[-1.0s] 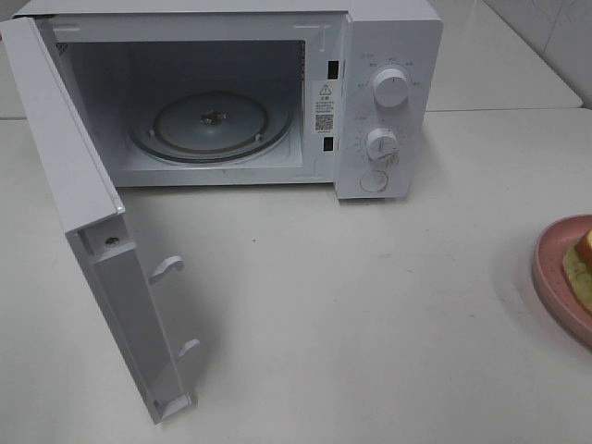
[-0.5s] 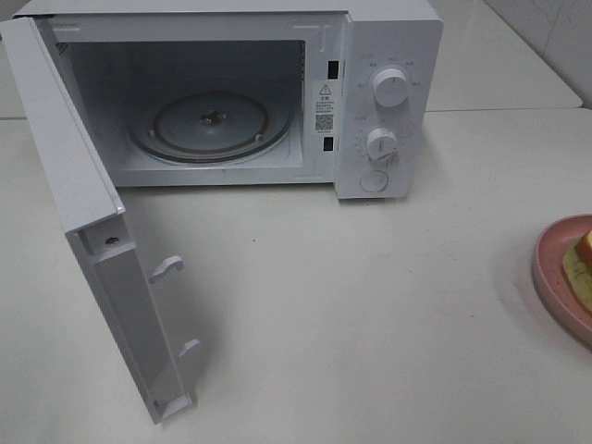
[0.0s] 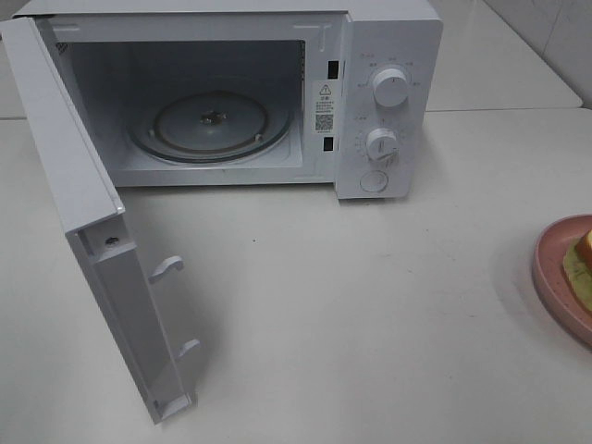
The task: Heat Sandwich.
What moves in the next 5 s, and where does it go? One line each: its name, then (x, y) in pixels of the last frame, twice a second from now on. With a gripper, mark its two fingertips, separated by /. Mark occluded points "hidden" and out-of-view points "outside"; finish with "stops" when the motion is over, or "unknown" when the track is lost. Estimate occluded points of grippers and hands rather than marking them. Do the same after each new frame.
white microwave door: (89, 209) (89, 209) (89, 209) (89, 209) (89, 209) (166, 166) (191, 125) (191, 117) (190, 113) stops
black robot gripper: outside outside outside outside (25, 144)/(27, 209) (101, 138)/(104, 192) (168, 122)/(184, 169) (221, 103)/(256, 141) (268, 99)/(303, 133) (309, 99)/(346, 132) (286, 96)/(323, 124)

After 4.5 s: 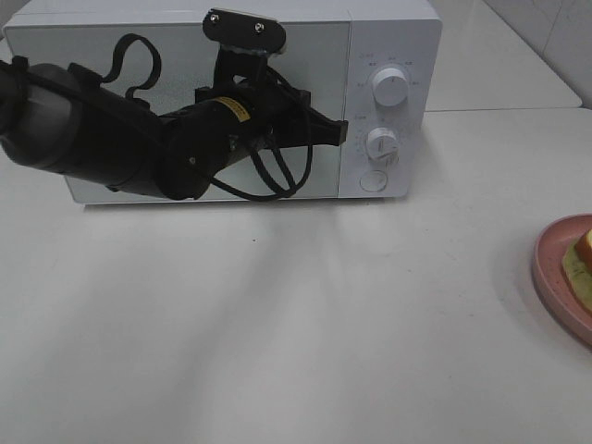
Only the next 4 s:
black robot gripper: (309, 99)/(346, 132) (286, 96)/(323, 124) (264, 93)/(301, 116) (218, 138)/(245, 175) (166, 194)/(182, 250) (17, 188)/(33, 262) outside outside outside

